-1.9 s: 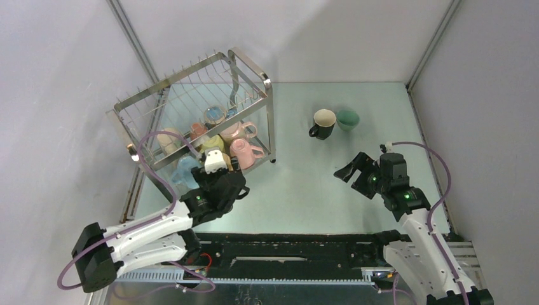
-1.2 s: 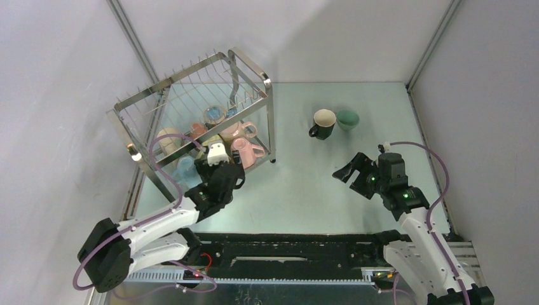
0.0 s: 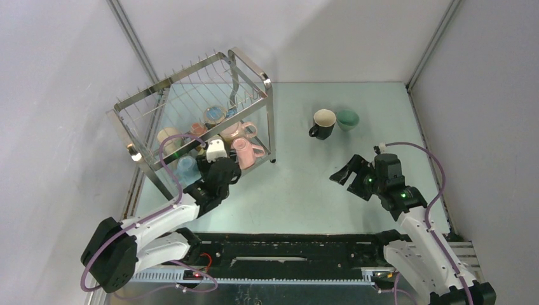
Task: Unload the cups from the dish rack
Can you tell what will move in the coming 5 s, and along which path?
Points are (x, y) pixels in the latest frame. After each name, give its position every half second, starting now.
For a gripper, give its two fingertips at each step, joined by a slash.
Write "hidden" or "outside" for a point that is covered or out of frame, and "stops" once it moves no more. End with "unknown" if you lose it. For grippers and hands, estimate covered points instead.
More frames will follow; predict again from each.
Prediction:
robot's right gripper: (331, 177)/(347, 188) (329, 178)/(345, 189) (327, 177)/(342, 186) (316, 175)/(329, 184) (300, 174)/(313, 182) (285, 174)/(298, 181) (283, 176)/(295, 183) (281, 178)/(294, 185) (279, 182)/(293, 188) stops

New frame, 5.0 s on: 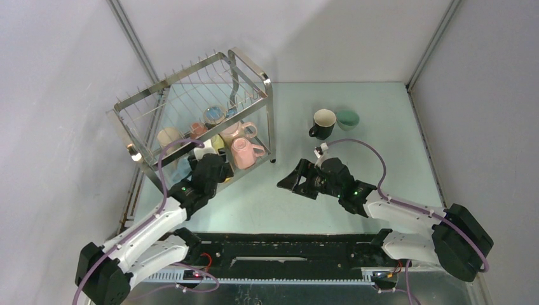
yellow mug: (224, 166) (224, 165) (225, 163) (225, 162) (226, 161) (226, 161) (226, 161) (225, 162) (226, 163) (233, 167) (246, 169)
robot's left gripper: (209, 167)/(227, 163) (211, 163)/(229, 158) (210, 167)/(232, 163) (213, 172)/(225, 170) (219, 172)/(227, 171) (221, 175)/(227, 174) (223, 176)/(226, 175) (218, 179)/(221, 179) (221, 179)/(224, 178) (229, 183)/(231, 182) (244, 187)/(247, 187)

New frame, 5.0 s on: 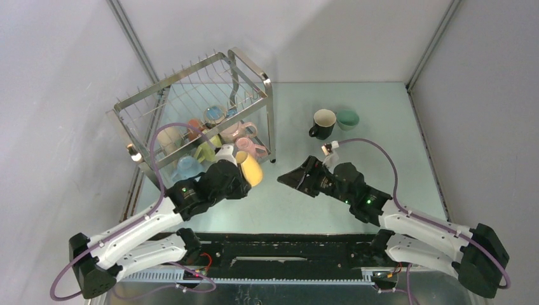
yellow mug: (248, 169) (262, 162) (275, 154) (289, 146) (296, 145) (304, 145) (324, 143) (344, 141) (365, 135) (380, 126) (381, 117)
robot's left gripper: (247, 186)/(249, 186) (269, 169)/(271, 169) (281, 169)/(283, 169) (294, 166)/(295, 166) (302, 164)/(304, 164) (306, 165)/(307, 165) (291, 165)/(302, 163) (272, 165)/(289, 169) (261, 154)/(282, 163) (255, 157)/(277, 169) (254, 162)/(275, 177)
robot's right gripper: (278, 178)/(289, 184) (284, 173)/(292, 179) (299, 156)/(303, 161) (297, 154)/(299, 157) (298, 151)/(297, 152) (301, 147)/(301, 147) (300, 149)/(300, 149) (326, 147)/(327, 147) (357, 135)/(358, 136) (377, 115)/(379, 116) (375, 110)/(376, 111)

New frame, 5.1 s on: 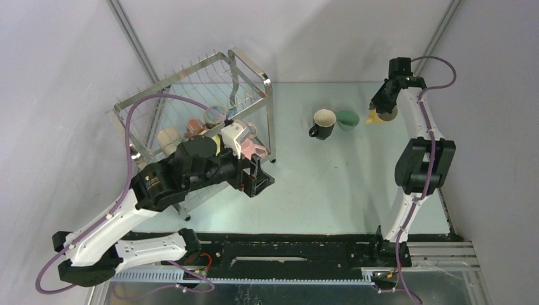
robot's left gripper: (253, 164)/(273, 179) (252, 167)/(272, 183) (252, 167)/(272, 183) (252, 167)/(272, 183) (252, 167)/(272, 183) (252, 166)/(272, 182) (246, 161)/(270, 170) (238, 162)/(264, 160) (232, 155)/(257, 151) (234, 149)/(258, 145) (232, 149)/(256, 144)
robot's right gripper: (374, 109)/(375, 110) (370, 116)/(371, 117) (369, 118)/(371, 119) (366, 115)/(369, 116) (363, 109)/(371, 114) (366, 94)/(385, 106) (350, 119)/(371, 132) (341, 132)/(361, 143) (335, 139)/(356, 149) (332, 142)/(352, 151) (331, 147)/(351, 156)

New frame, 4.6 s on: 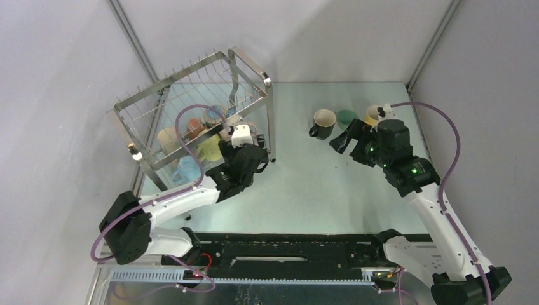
pink mug: hidden hidden hidden hidden hidden hidden hidden hidden (245, 153) (249, 157) (256, 162)
robot's left gripper: (234, 149)/(259, 145) (232, 148)/(256, 143) (232, 148)/(255, 143) (232, 152)/(251, 150) (231, 153)/(254, 151) (231, 153)/(254, 151) (232, 152)/(253, 150) (229, 152)/(251, 152) (227, 152)/(249, 153) (232, 157)/(255, 160) (241, 158)/(262, 164)
robot's right gripper: (331, 142)/(352, 151) (331, 147)/(351, 156) (332, 149)/(352, 156) (328, 153)/(348, 160) (328, 152)/(348, 159) (328, 152)/(349, 159) (328, 152)/(349, 159) (327, 151)/(348, 158) (325, 152)/(345, 158) (315, 155)/(336, 158) (301, 165)/(322, 162)

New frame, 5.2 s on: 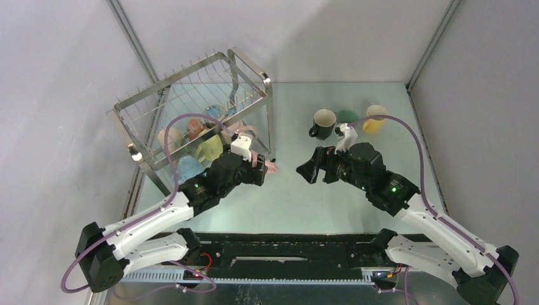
pink mug: (259, 164) (272, 159) (286, 158) (293, 151) (298, 146) (302, 146) (303, 148) (304, 154) (311, 158) (336, 153) (379, 154)
robot's left gripper: (245, 160)/(266, 167) (257, 154)/(277, 156) (279, 158)/(296, 154) (288, 150)/(299, 144) (297, 148)/(305, 140) (302, 151)/(309, 142) (303, 153)/(311, 144) (297, 158)/(309, 152) (279, 147)/(292, 147) (265, 164)/(282, 171) (248, 174)/(267, 189)
robot's right gripper: (298, 169)/(317, 165) (299, 176)/(313, 170) (295, 175)/(306, 165) (295, 170)/(302, 160) (291, 164)/(295, 157) (294, 159)/(294, 159) (295, 161)/(296, 160) (297, 167)/(298, 166) (309, 169)/(311, 168) (329, 162)/(331, 162) (375, 154)/(377, 156)

